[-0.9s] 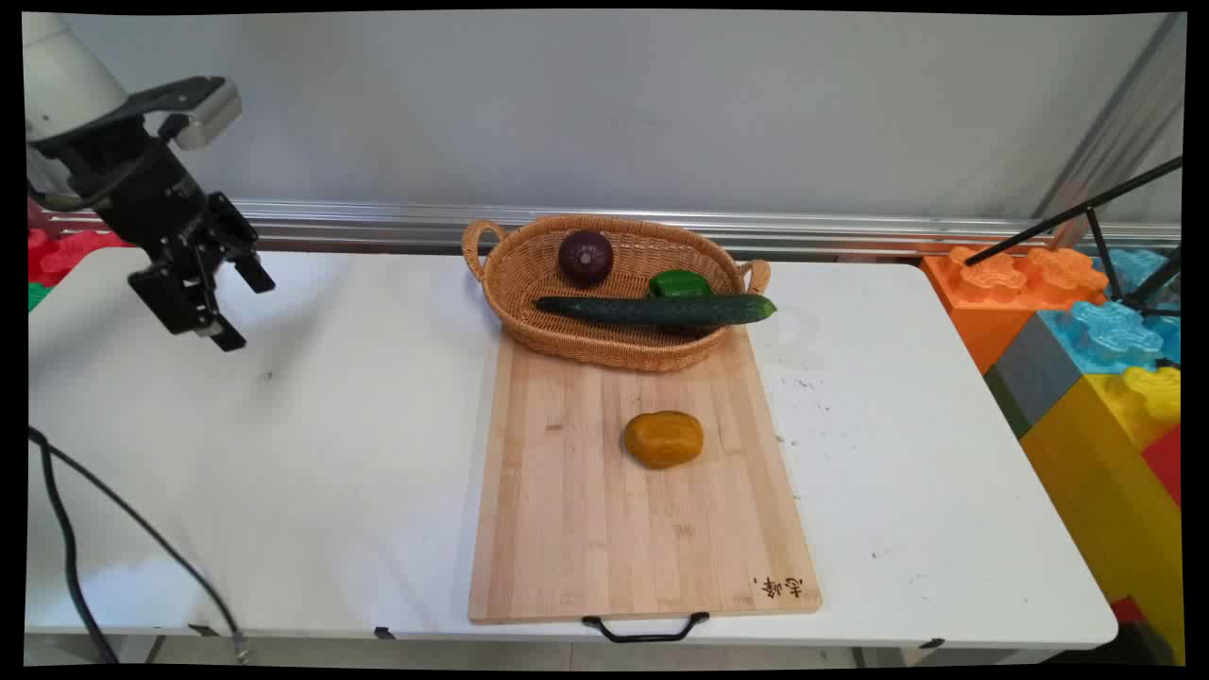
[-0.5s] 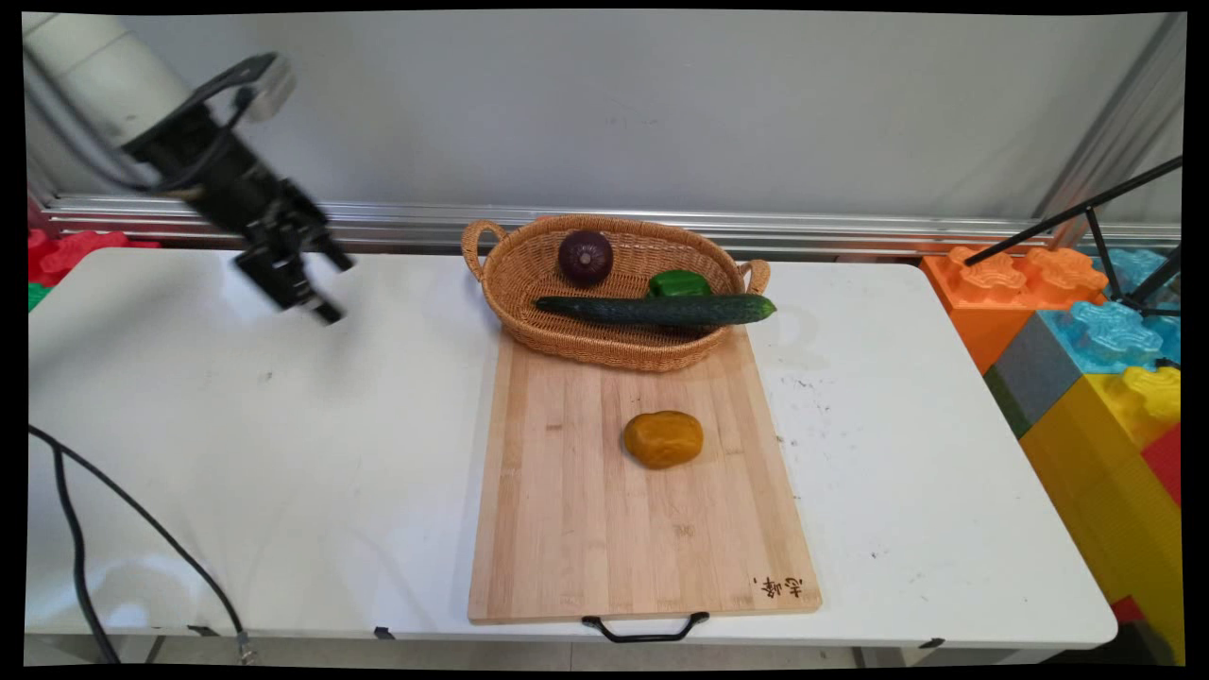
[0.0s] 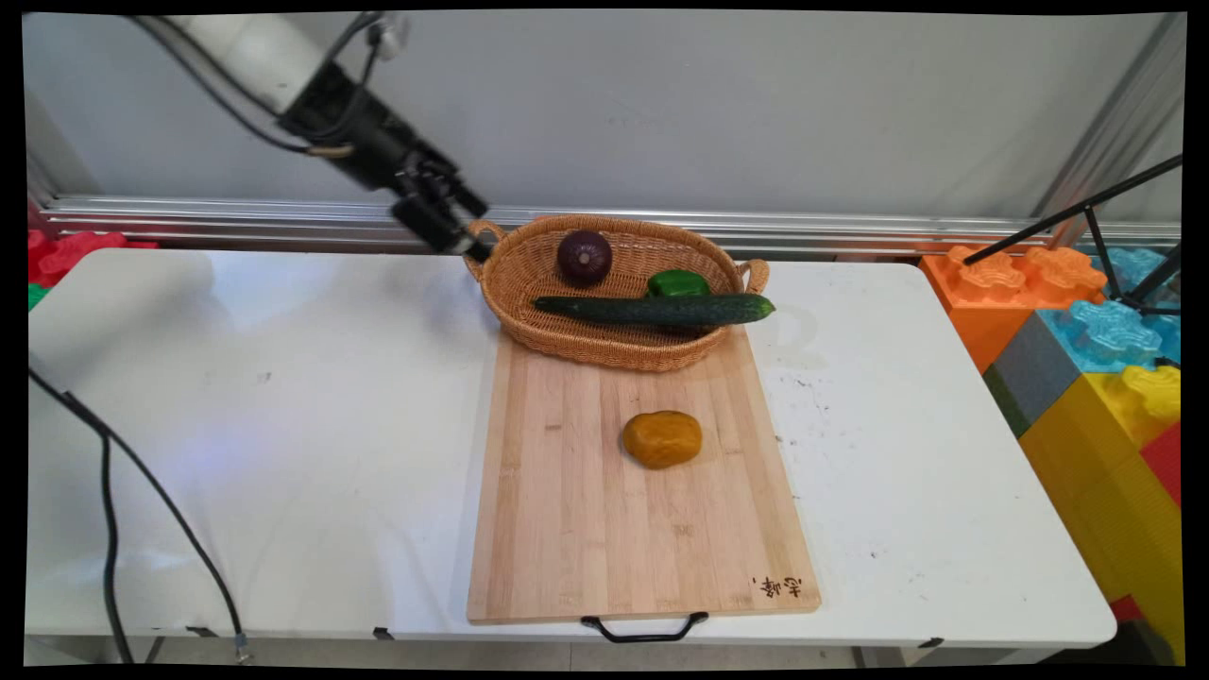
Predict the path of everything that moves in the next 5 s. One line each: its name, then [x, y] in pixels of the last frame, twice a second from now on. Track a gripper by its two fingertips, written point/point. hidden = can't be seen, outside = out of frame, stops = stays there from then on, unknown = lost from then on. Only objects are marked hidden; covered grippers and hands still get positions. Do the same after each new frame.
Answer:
long green cucumber: [656, 310] [656, 310] [656, 310] [656, 310] [656, 310] [656, 301] [660, 288] [680, 255] [674, 289] [641, 382] [611, 464]
black robot gripper: [484, 257]/[482, 210] [576, 282]/[584, 234] [609, 298]/[626, 248] [638, 313]/[662, 260] [667, 329]/[699, 272] [673, 319]/[695, 275] [682, 305]/[694, 273] [708, 271]/[717, 239] [710, 307]/[715, 273] [688, 406]/[690, 368] [661, 492]/[664, 454]

